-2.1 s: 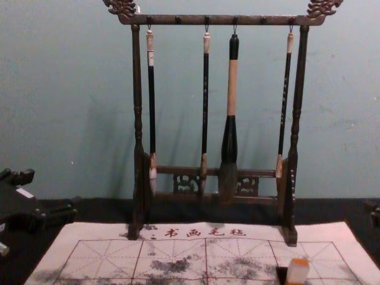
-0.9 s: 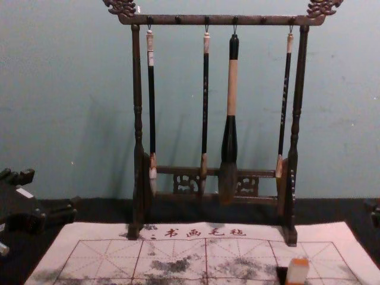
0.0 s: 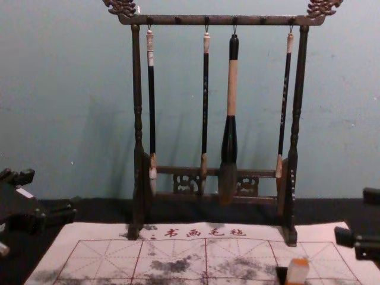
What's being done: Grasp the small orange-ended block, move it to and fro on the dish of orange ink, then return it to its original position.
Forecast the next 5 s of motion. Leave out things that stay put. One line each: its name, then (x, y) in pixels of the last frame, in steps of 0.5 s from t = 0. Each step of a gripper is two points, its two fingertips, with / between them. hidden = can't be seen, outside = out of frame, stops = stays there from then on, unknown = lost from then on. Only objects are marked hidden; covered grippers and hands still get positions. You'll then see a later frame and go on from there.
small orange-ended block: (295, 281) (295, 281) (295, 281) (295, 281) (295, 281) (295, 281) (295, 281) (295, 280) (296, 270) (299, 257) (289, 234)
robot's right gripper: (338, 231)/(365, 192) (317, 270)/(326, 216) (302, 275)/(306, 222) (294, 279)/(295, 229) outside/(288, 237) outside/(288, 239) outside/(287, 240) (288, 274)/(287, 250) (291, 265)/(290, 257) (288, 251)/(288, 243) (297, 217)/(296, 210)

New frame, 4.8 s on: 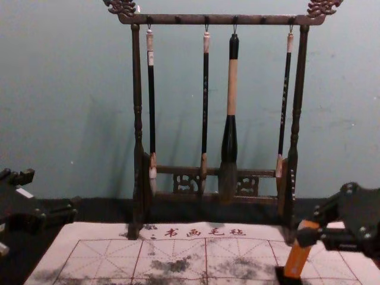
small orange-ended block: (300, 249) (273, 212) (224, 222) (207, 258) (212, 274) (212, 283) (215, 284) (222, 284) (228, 284) (219, 284) (201, 284)
robot's right gripper: (297, 233)/(297, 225) (268, 196)/(268, 189) (220, 207)/(221, 200) (203, 241)/(203, 234) (210, 264)/(209, 256) (206, 270)/(206, 262) (208, 273)/(207, 265) (217, 274)/(216, 266) outside/(226, 279) outside outside/(192, 282)

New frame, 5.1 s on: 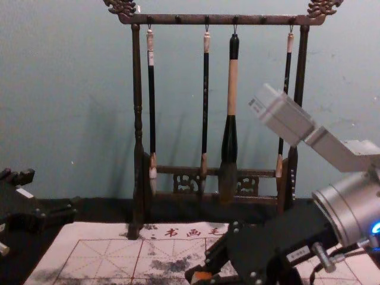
small orange-ended block: (198, 284) (200, 284) (214, 284) (225, 284) (214, 284) (195, 284) (188, 284) (194, 284) (205, 284) (215, 284) (226, 284)
robot's right gripper: outside/(190, 279) (192, 275)/(191, 266) (210, 275)/(208, 266) outside/(221, 277) outside outside (179, 284)/(177, 276) (189, 276)/(187, 267) (201, 273)/(200, 265) (214, 275)/(213, 267) outside/(219, 277)

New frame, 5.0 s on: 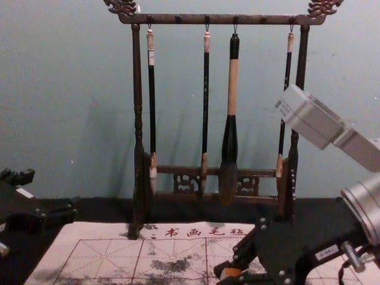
small orange-ended block: (226, 284) (223, 284) (206, 284) (195, 284) (201, 284) (209, 284) (211, 277) (222, 257) (250, 236) (287, 239) (305, 252)
robot's right gripper: outside/(219, 277) outside outside outside/(187, 281) (194, 282)/(192, 273) (204, 277)/(203, 268) (206, 270)/(205, 261) (209, 242)/(207, 233) (246, 225)/(245, 216) (292, 229)/(290, 220) (301, 241)/(299, 232)

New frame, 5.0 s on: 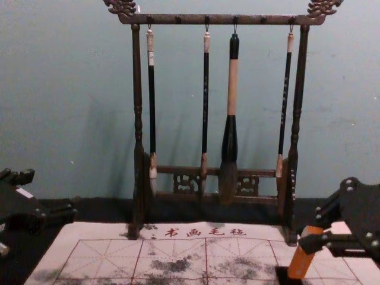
small orange-ended block: (305, 252) (302, 254) (296, 259) (295, 273) (295, 279) (296, 283) (300, 284) stops
robot's right gripper: (301, 241)/(299, 232) (297, 243)/(296, 234) (292, 247)/(291, 239) (289, 264)/(288, 255) (291, 269)/(289, 261) (291, 272)/(288, 260) outside/(284, 249) outside/(283, 239) (277, 204)/(291, 163) (314, 203)/(352, 174) (320, 219)/(361, 191)

